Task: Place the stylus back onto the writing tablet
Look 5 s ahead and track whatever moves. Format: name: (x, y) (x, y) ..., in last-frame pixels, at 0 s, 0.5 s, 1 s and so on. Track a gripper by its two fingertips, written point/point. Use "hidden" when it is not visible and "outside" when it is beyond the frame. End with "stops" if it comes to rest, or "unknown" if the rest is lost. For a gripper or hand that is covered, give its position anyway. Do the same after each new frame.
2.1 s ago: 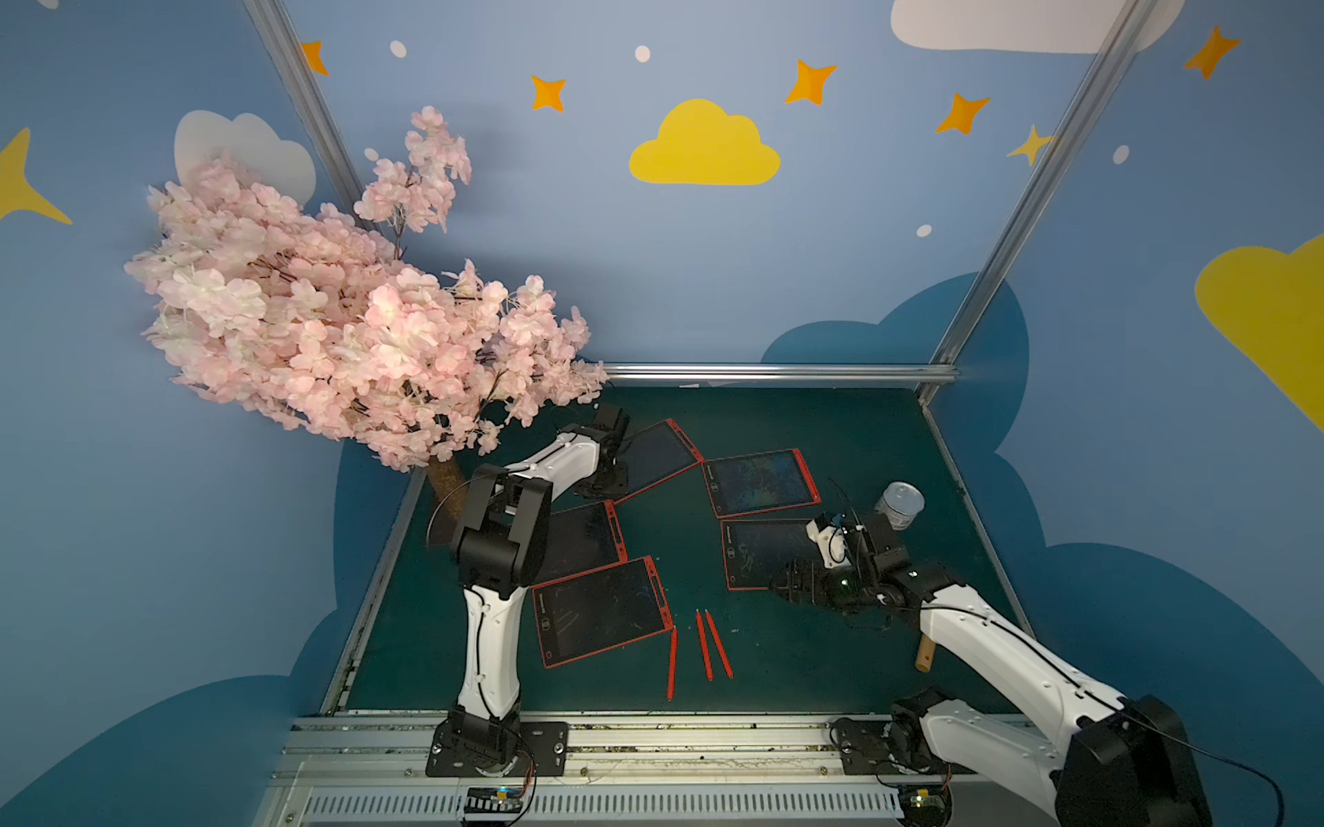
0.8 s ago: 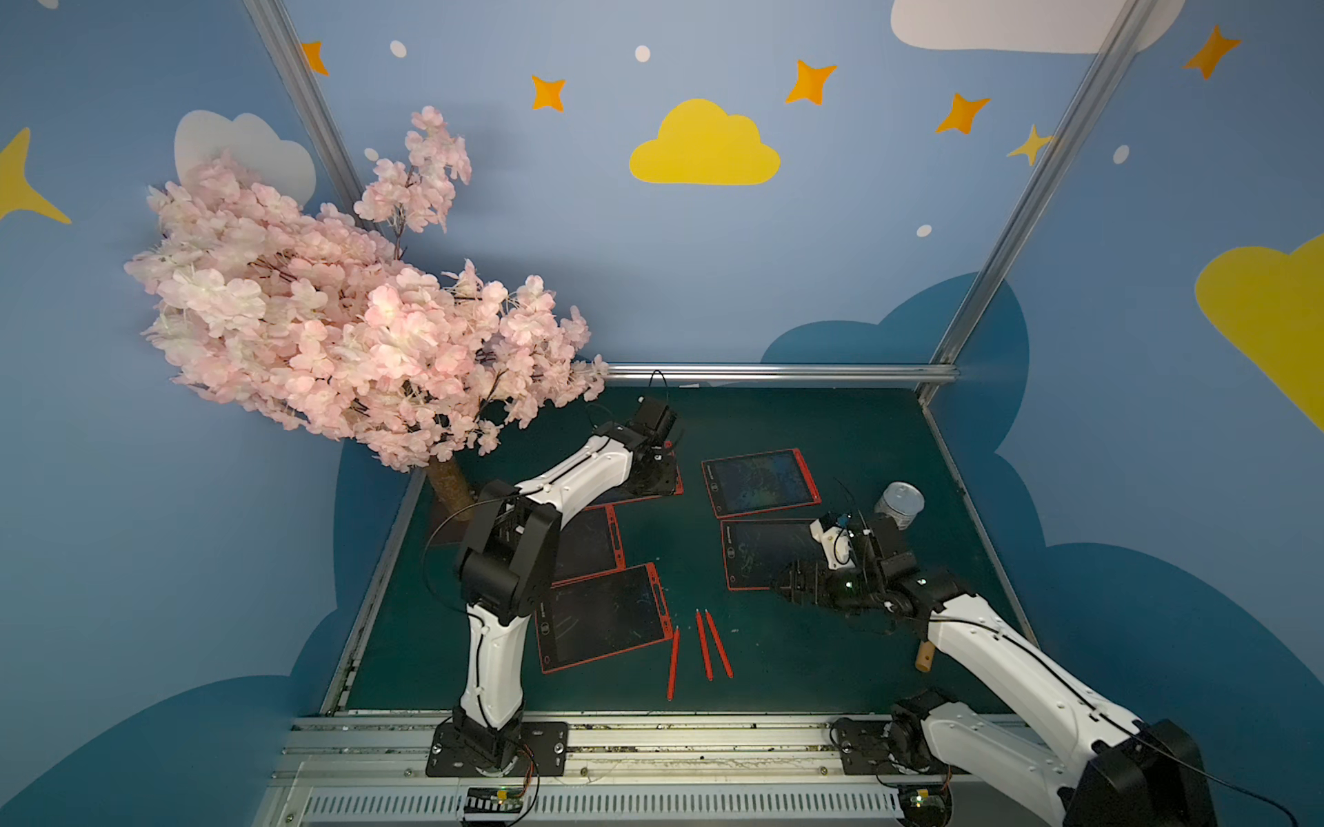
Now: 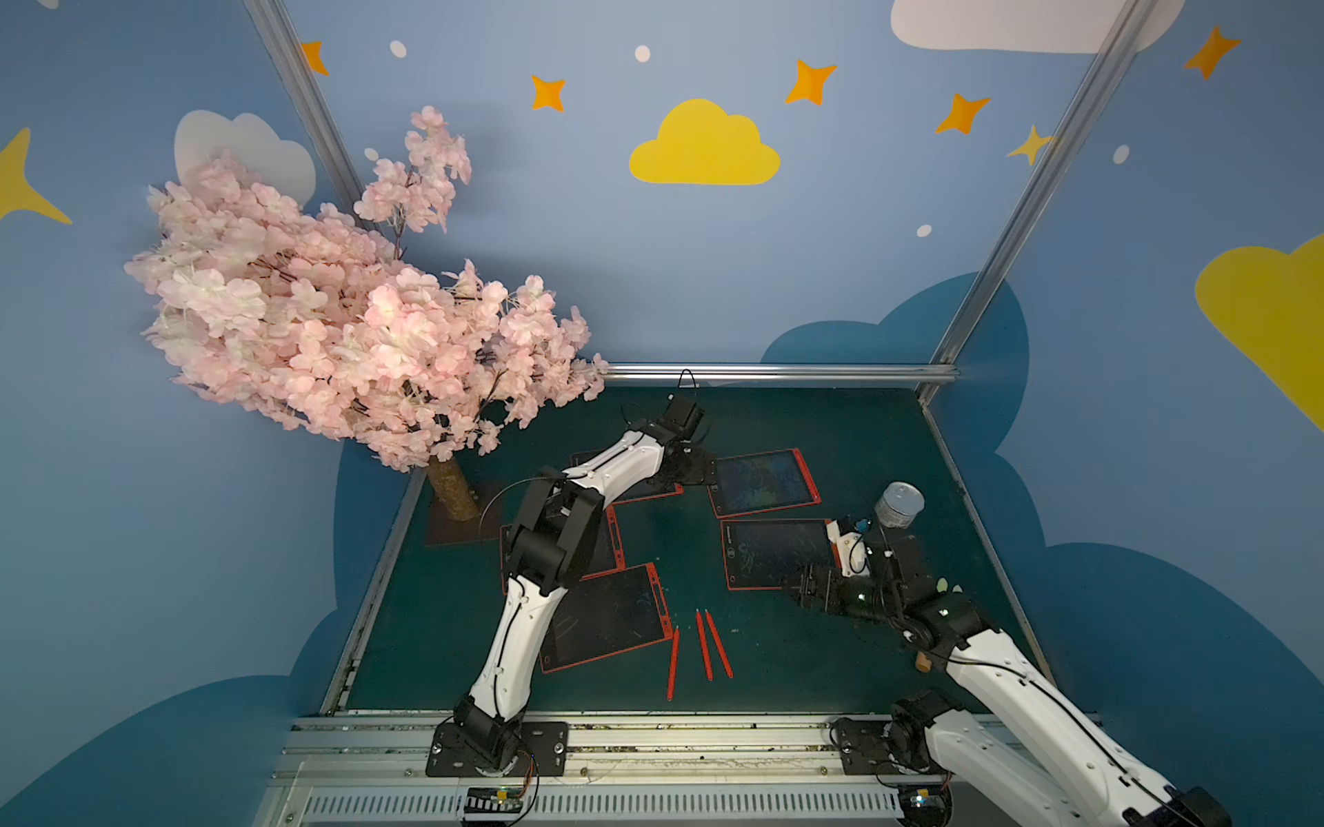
small red-framed writing tablet: (629, 473) (629, 476) (631, 476) (646, 485) stops
left gripper: (708, 488)/(714, 478) (720, 486)/(726, 476) (716, 493)/(723, 482) (721, 522)/(727, 512) (727, 543)/(733, 532) (704, 591)/(711, 578) (674, 648)/(682, 632) (668, 662)/(679, 649) stops
right gripper: (786, 593)/(790, 579) (786, 593)/(790, 579) (786, 593)/(790, 579) (786, 593)/(790, 579) (786, 595)/(790, 581) (779, 599)/(783, 585) (769, 603)/(773, 590) (760, 610)/(763, 598) (750, 620)/(752, 609) (742, 629)/(744, 616) (741, 629)/(743, 616)

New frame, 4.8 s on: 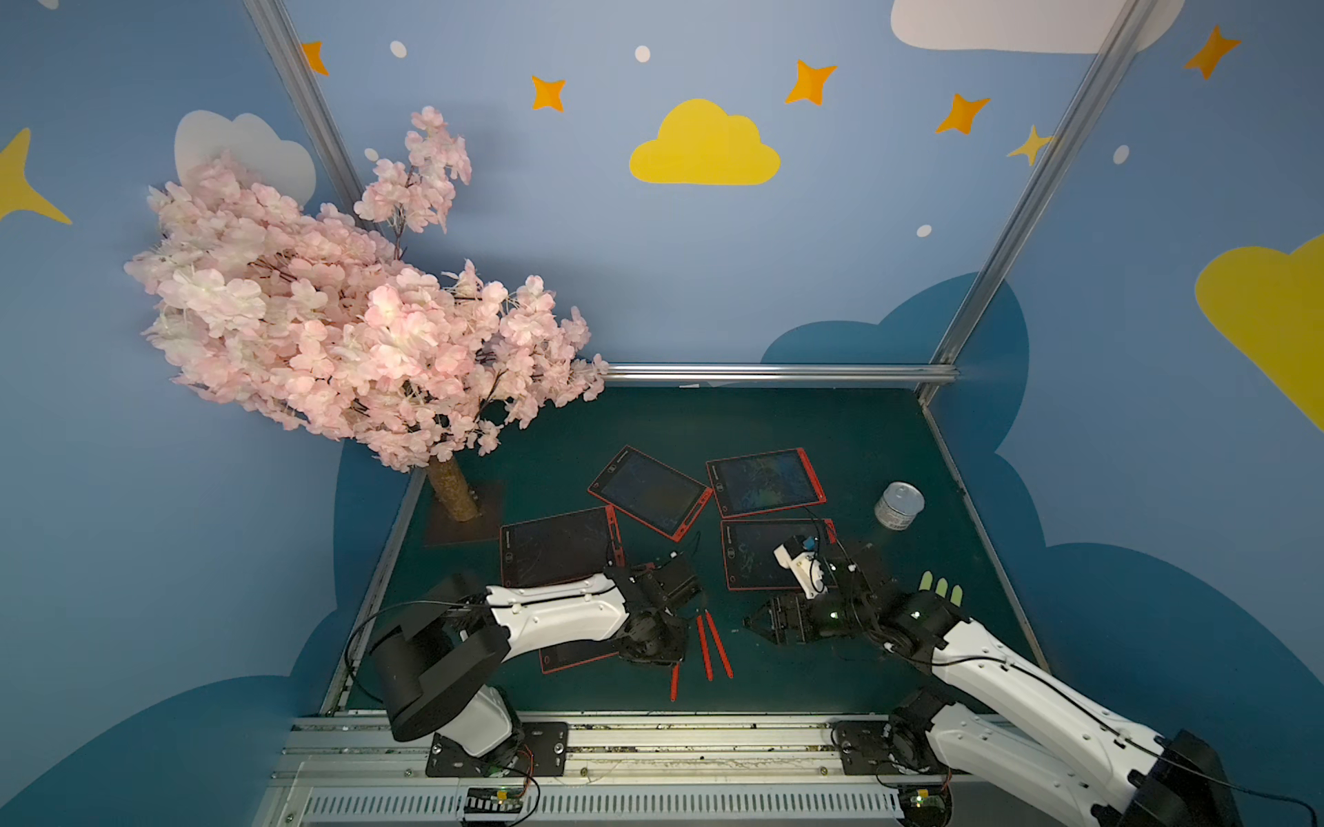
red stylus: (676, 664) (678, 664) (681, 657) (685, 647) (689, 637) (700, 609) (712, 577) (714, 576) (719, 575) (734, 575) (745, 574)
left gripper: (670, 664)/(683, 657) (675, 662)/(686, 659) (679, 655)/(689, 653) (682, 645)/(691, 642) (686, 635)/(694, 631) (697, 608)/(703, 603) (710, 578)/(715, 570) (714, 574)/(718, 565) (714, 568)/(719, 557) (718, 560)/(724, 549) (727, 577)/(736, 562)
right gripper: (741, 629)/(743, 616) (742, 629)/(744, 616) (746, 625)/(748, 613) (750, 620)/(752, 607) (755, 614)/(757, 602) (745, 588)/(746, 574) (726, 555)/(726, 540) (718, 552)/(719, 540) (723, 552)/(725, 544) (739, 552)/(741, 544) (750, 552)/(753, 544)

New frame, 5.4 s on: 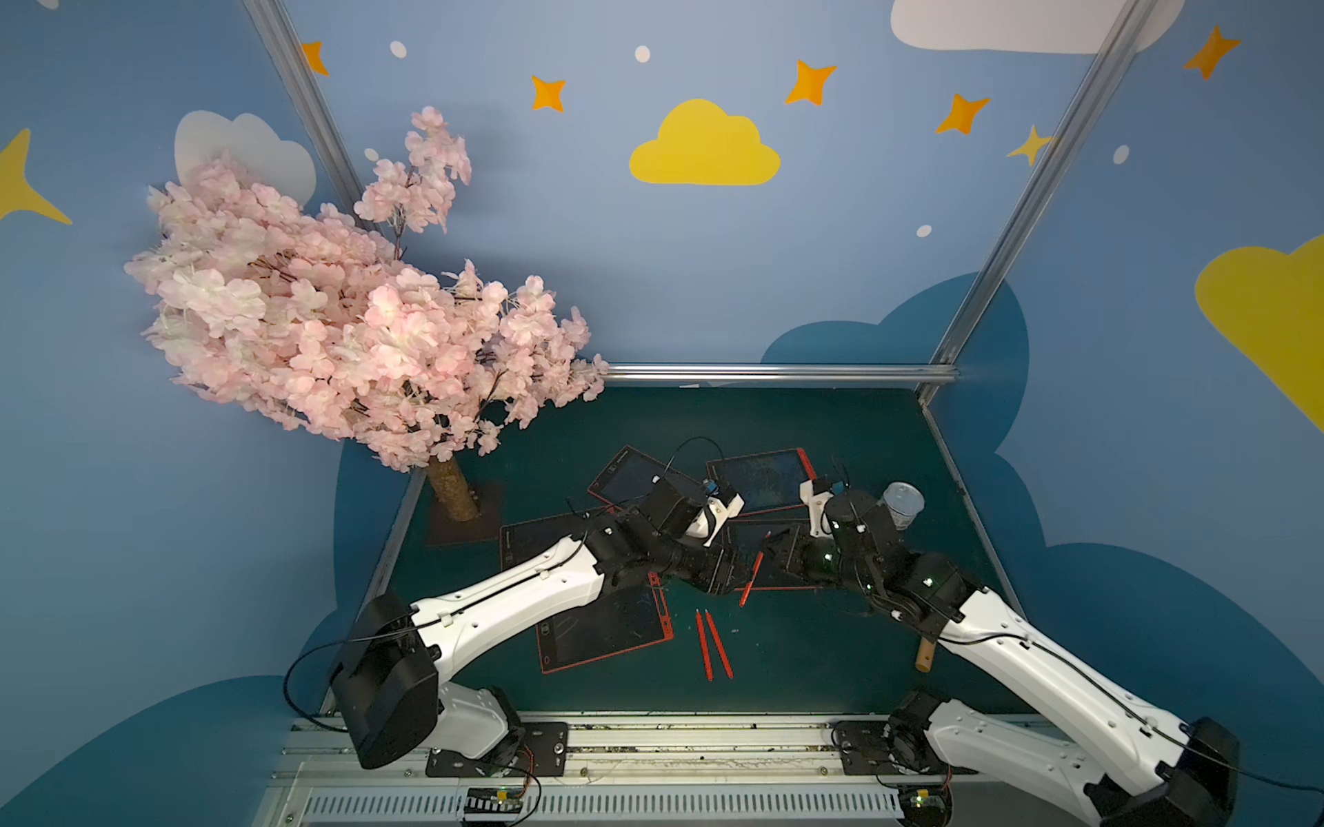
red stylus: (753, 573) (752, 573) (751, 573) (751, 573) (734, 559) (708, 537) (699, 517) stops
left gripper: (734, 591)/(745, 573) (740, 588)/(749, 571) (746, 584)/(754, 569) (748, 580)/(755, 570) (731, 566)/(737, 558) (704, 545)/(711, 537) (697, 523)/(705, 515) stops
right gripper: (759, 552)/(763, 544) (758, 552)/(762, 544) (757, 552)/(761, 544) (757, 554)/(761, 540) (767, 565)/(770, 546) (781, 579)/(783, 560) (790, 593)/(792, 575) stops

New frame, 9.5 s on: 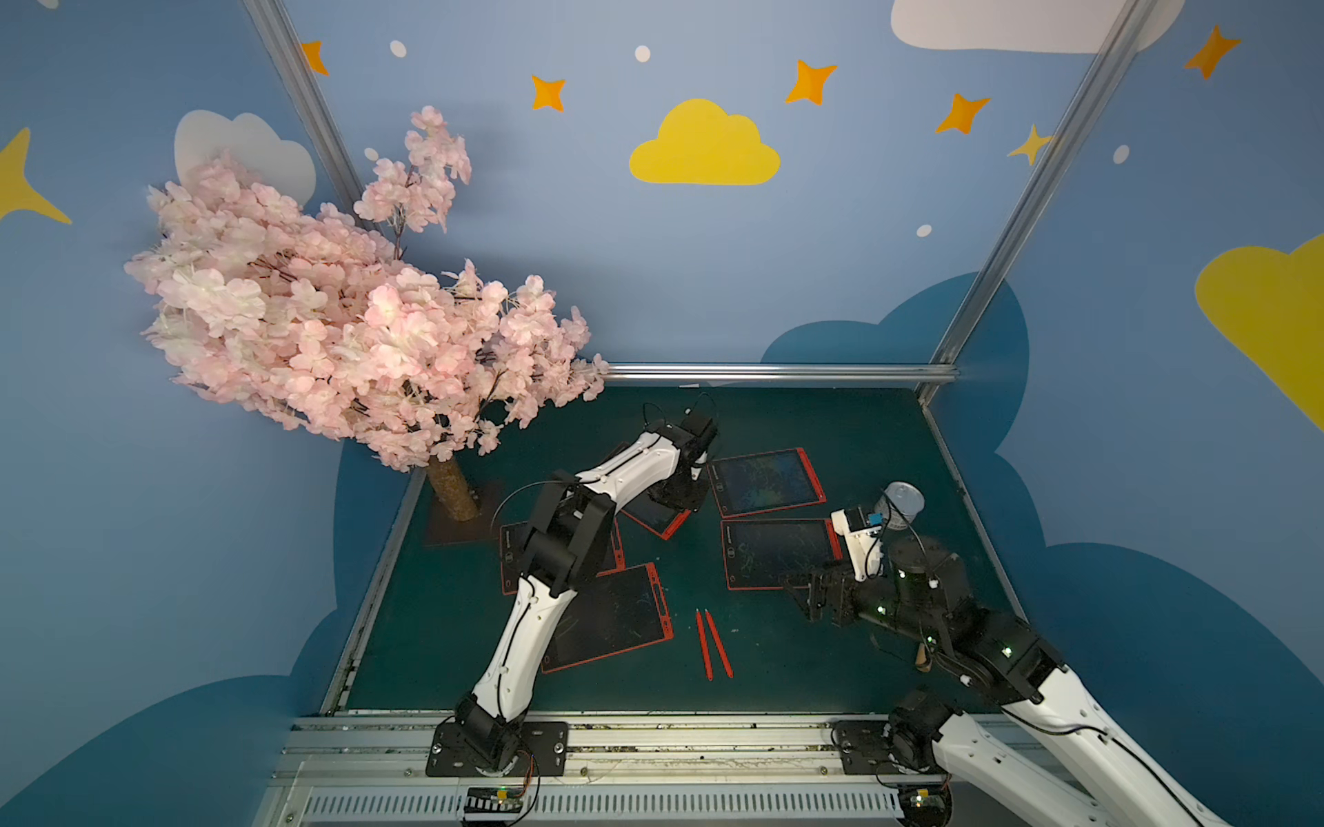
red stylus: (685, 515) (683, 513) (683, 513) (684, 511) (691, 498) (699, 475) stops
left gripper: (691, 509)/(699, 500) (668, 522)/(676, 514) (669, 533)/(678, 525) (674, 539)/(683, 531) (686, 525)/(694, 516) (700, 507)/(708, 499) (693, 519)/(701, 507) (678, 558)/(683, 542) (676, 580)/(680, 563) stops
right gripper: (788, 593)/(790, 575) (788, 593)/(790, 575) (787, 593)/(789, 575) (786, 593)/(788, 575) (784, 593)/(786, 575) (782, 593)/(784, 575) (770, 593)/(772, 577) (746, 599)/(748, 585) (728, 608)/(733, 598) (723, 622)/(735, 616) (718, 638)/(734, 634)

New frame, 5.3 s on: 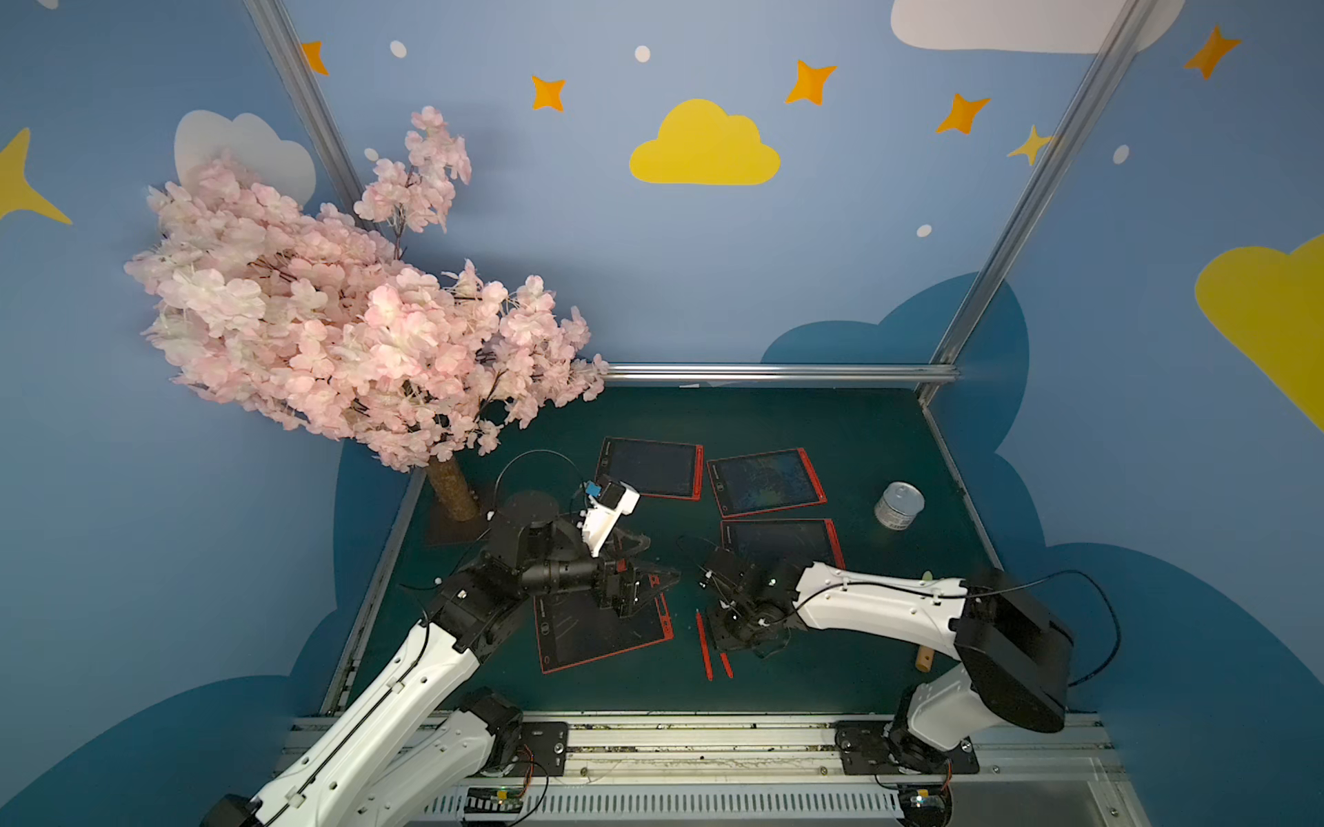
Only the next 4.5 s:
red stylus: (718, 643) (718, 643) (718, 643) (719, 643) (720, 642) (720, 641) (725, 633) (732, 605) (733, 587) (726, 584)
left gripper: (674, 585)/(679, 573) (676, 585)/(681, 573) (679, 587)/(683, 575) (680, 587)/(684, 575) (681, 587)/(685, 575) (681, 587)/(685, 575) (677, 579)/(681, 566) (678, 574)/(682, 560) (694, 574)/(698, 559) (709, 571)/(711, 555)
right gripper: (714, 647)/(730, 643) (714, 651)/(728, 647) (714, 653)/(728, 649) (717, 653)/(727, 651) (719, 653)/(726, 651) (720, 653)/(726, 651) (725, 645)/(731, 643) (732, 619)/(738, 615) (733, 601)/(739, 597) (726, 598)/(732, 592)

